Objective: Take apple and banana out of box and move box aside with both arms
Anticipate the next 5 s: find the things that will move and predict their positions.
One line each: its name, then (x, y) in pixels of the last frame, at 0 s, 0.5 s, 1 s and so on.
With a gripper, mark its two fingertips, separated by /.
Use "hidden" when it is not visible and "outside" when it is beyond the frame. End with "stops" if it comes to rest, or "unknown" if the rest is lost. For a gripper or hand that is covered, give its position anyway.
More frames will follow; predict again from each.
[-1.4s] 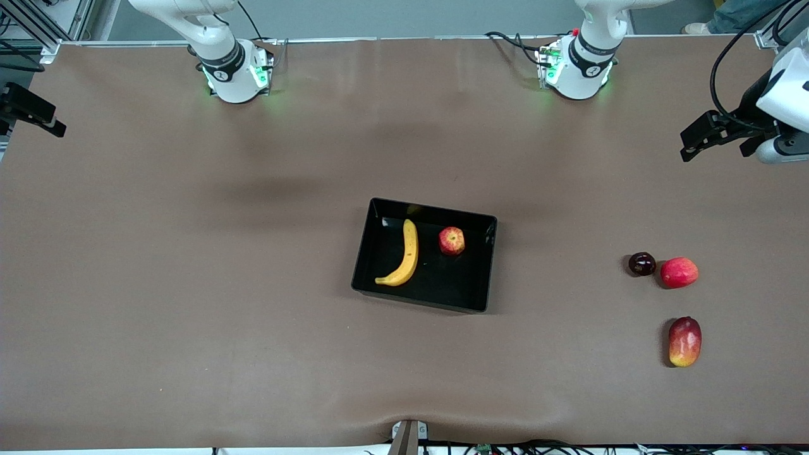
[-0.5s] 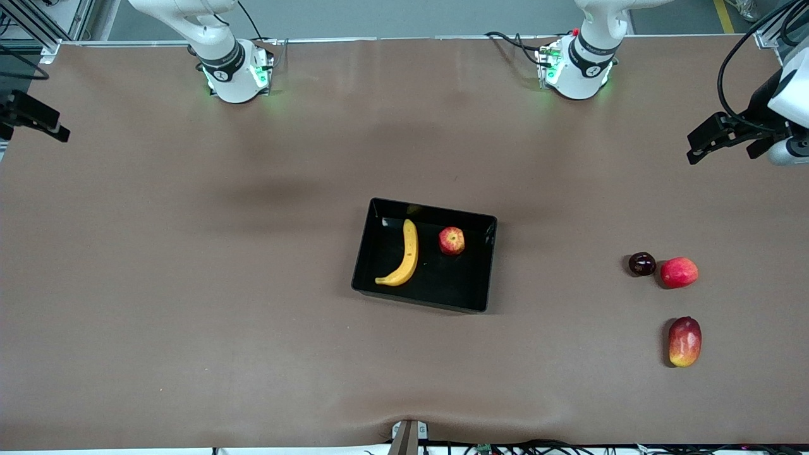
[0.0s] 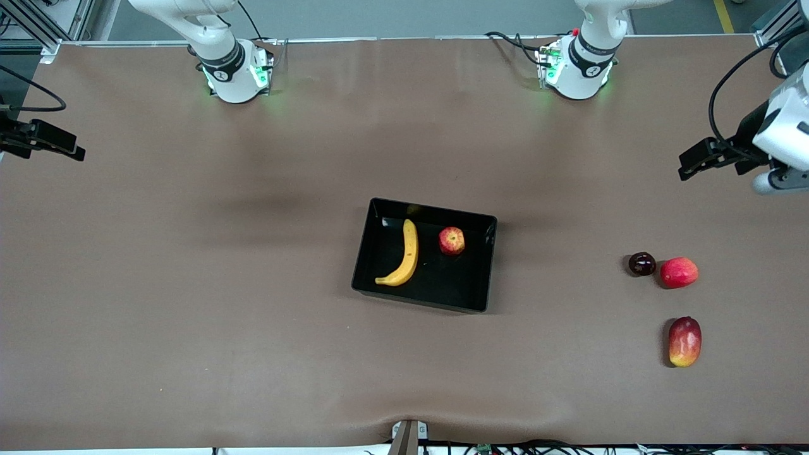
red-yellow apple: (451, 240) (451, 240) (451, 240) (451, 240) (451, 240) (451, 240) (451, 240) (451, 240) hidden hidden (468, 265)
robot's left gripper: (682, 177)/(735, 171) (672, 197)/(722, 193) (656, 217)/(702, 213) (632, 236)/(674, 232) (629, 259)/(666, 253) (625, 273)/(663, 269) (549, 270)/(587, 265) (453, 255)/(489, 249) (434, 249)/(467, 242) (438, 244)/(460, 239) (450, 263)/(474, 257)

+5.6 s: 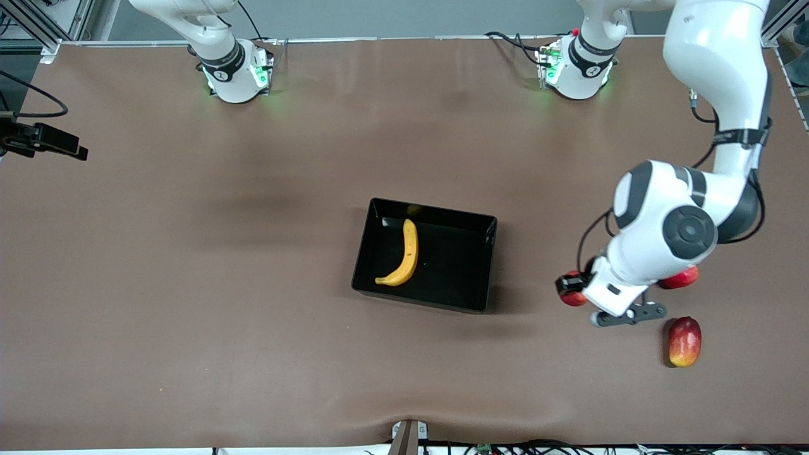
red-yellow apple: (575, 289) (620, 309) (632, 313) stops
robot's left gripper: (562, 292)/(588, 288) (608, 311)/(633, 308) (633, 315)/(659, 313) (625, 316)/(663, 312) (574, 308)/(614, 305) (464, 269)/(502, 267) (422, 258)/(457, 257) (400, 265)/(435, 264) stops

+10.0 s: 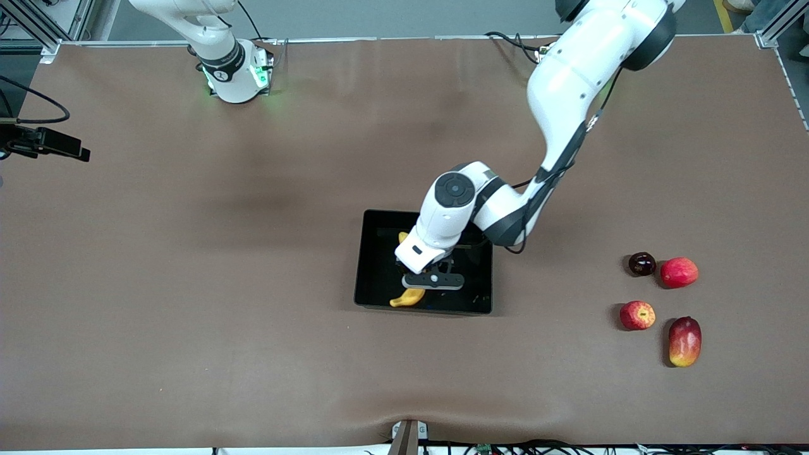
yellow banana: (412, 270) (488, 280) (565, 289) (587, 294) (595, 298) stops
black rectangular box: (423, 262) (423, 262) (423, 262) (423, 262) (423, 262) (421, 262) (400, 265) (303, 252) (214, 235) (173, 225) (180, 226)
robot's left gripper: (410, 279)/(424, 279) (464, 288)/(479, 286) (562, 299)/(577, 297) (594, 300)/(608, 299) (598, 305)/(613, 305) (598, 309)/(615, 309) (604, 316)/(645, 316) (657, 303)/(707, 297) (697, 252)/(753, 246) (703, 231)/(757, 227) (693, 226)/(747, 224)
robot's right gripper: (39, 153)/(87, 156) (62, 155)/(107, 155) (168, 201)/(208, 197) (256, 248)/(294, 245) (330, 261)/(365, 261) (351, 268)/(362, 268) (337, 271)/(339, 271) (234, 262)/(236, 262) (134, 240)/(136, 240) (107, 232)/(109, 232) (111, 235)/(119, 235)

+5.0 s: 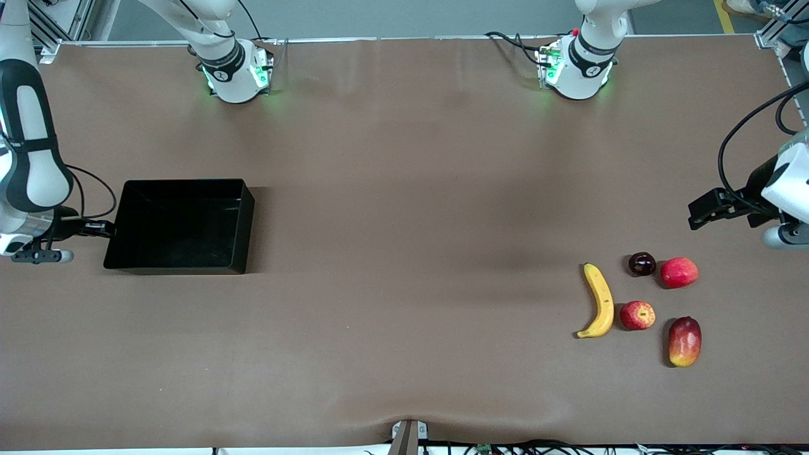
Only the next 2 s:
robot's left gripper: (693, 226)/(747, 224) (690, 218)/(746, 216) (691, 192)/(750, 191) (692, 162)/(751, 161) (682, 158)/(739, 158)
robot's right gripper: (111, 235)/(119, 234) (56, 257)/(91, 249) (72, 237)/(114, 234) (22, 147)/(75, 148) (17, 133)/(69, 131)

